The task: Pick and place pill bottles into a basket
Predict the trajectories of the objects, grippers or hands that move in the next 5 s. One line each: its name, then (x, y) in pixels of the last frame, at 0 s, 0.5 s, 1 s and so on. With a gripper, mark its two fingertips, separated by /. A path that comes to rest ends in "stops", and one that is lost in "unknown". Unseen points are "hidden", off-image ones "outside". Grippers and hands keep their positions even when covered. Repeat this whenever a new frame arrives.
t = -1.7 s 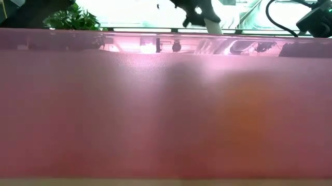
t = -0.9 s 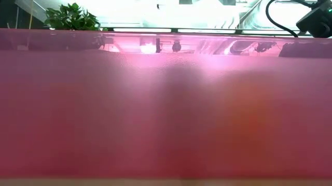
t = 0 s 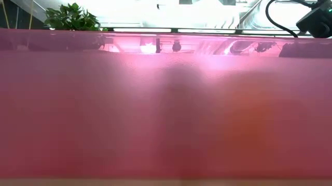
white pill bottle: hidden hidden (96, 1) (101, 4) hidden hidden hidden hidden hidden (95, 99) (95, 101)
left gripper: outside outside outside (89, 12)/(119, 13) (89, 42)/(127, 42) (89, 72)/(135, 70) (78, 91)/(134, 89) (73, 99)/(134, 97) (67, 102)/(137, 101) (60, 103)/(141, 103) outside

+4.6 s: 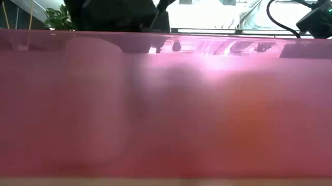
left gripper: (58, 103)/(142, 103) outside outside outside outside outside outside outside outside (56, 23)/(63, 0) (72, 21)/(68, 2)

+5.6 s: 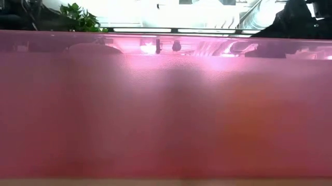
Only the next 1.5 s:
left gripper: (78, 23)/(76, 20) (79, 27)/(74, 23) (79, 29)/(80, 19) (80, 30)/(83, 20)
right gripper: (244, 54)/(250, 37) (255, 33)/(262, 15) (257, 31)/(265, 12) (257, 31)/(265, 13)

